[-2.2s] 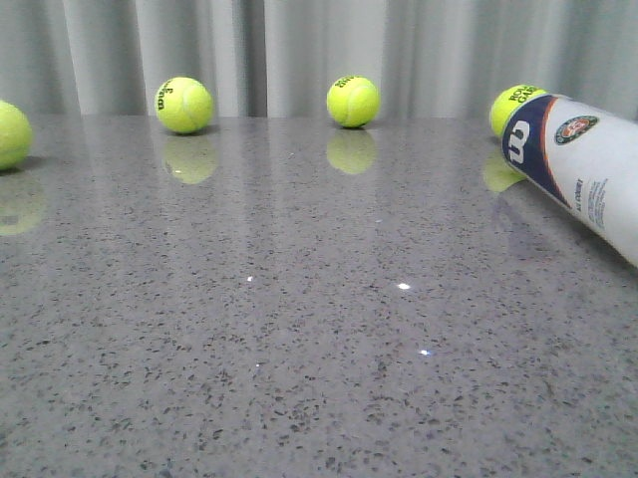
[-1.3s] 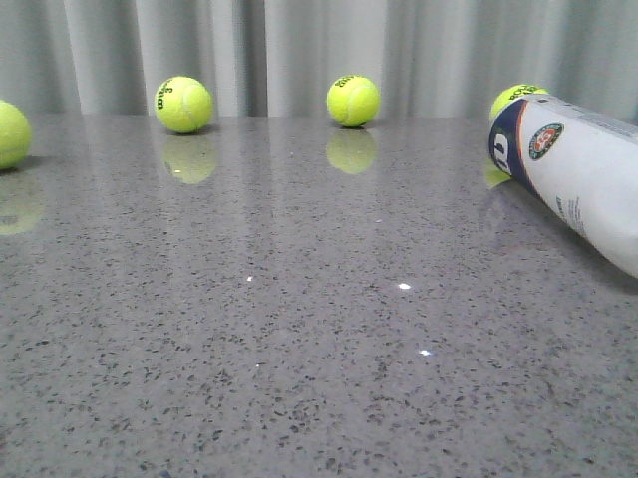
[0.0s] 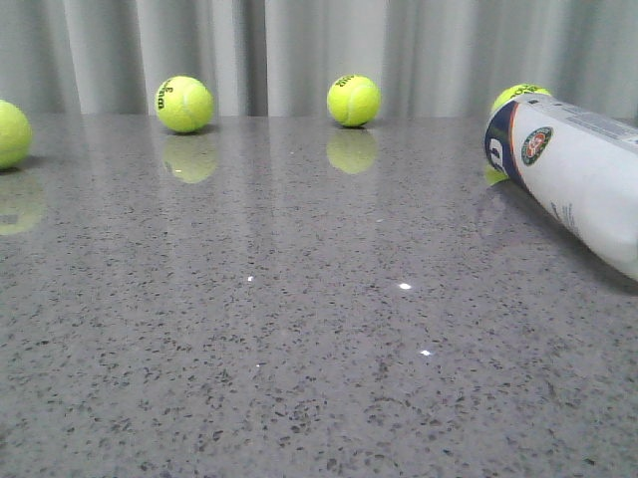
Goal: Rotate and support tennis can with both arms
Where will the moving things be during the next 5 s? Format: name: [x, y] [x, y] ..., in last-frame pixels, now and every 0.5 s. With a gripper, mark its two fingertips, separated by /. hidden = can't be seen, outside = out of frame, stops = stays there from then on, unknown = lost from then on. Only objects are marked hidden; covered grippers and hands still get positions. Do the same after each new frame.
white and blue tennis ball can: [583, 171] [594, 171] [604, 171] [508, 102] [436, 96] [398, 144] [360, 192] [359, 189] [361, 204] [362, 215] [361, 206]
robot's right gripper: outside [605, 105]/outside [583, 149]/outside [483, 65]/[541, 68] [380, 114]/[381, 90] [367, 171]/[361, 144] [361, 190]/[355, 159] [358, 174]/[353, 138] [401, 42]/[422, 31] outside outside

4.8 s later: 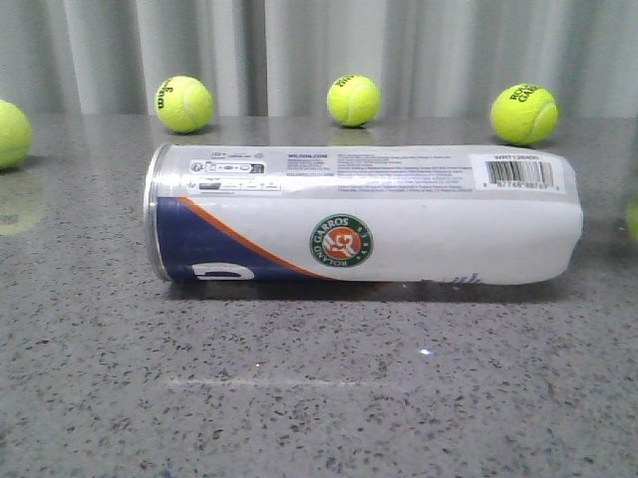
white and blue tennis ball can: [362, 214] [359, 194] [358, 200] [360, 213] [361, 216] [360, 207] [359, 199] [358, 199] [359, 202] [364, 192] [348, 130]
robot's left gripper: outside outside outside outside outside outside outside [28, 110]/[66, 30] [157, 186]/[191, 110] [207, 151]/[212, 135] [218, 81]/[219, 76]

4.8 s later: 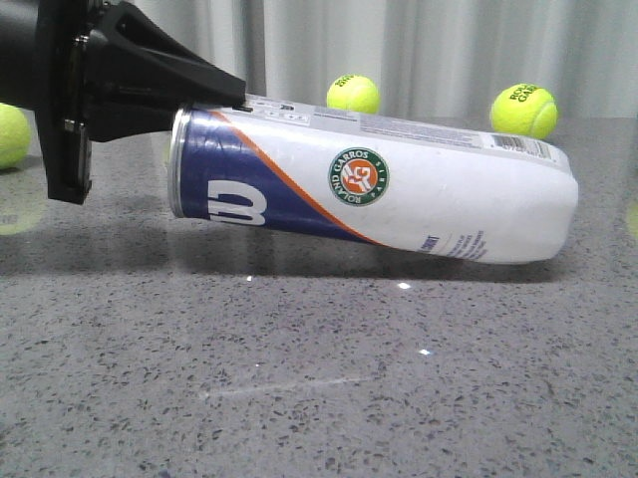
white and blue tennis ball can: [373, 179] [311, 56] [158, 0] [179, 35] [170, 71] [175, 68] [205, 62] [217, 62] stops
robot's left gripper: [216, 123]/[218, 116] outside outside outside outside outside outside outside outside outside outside

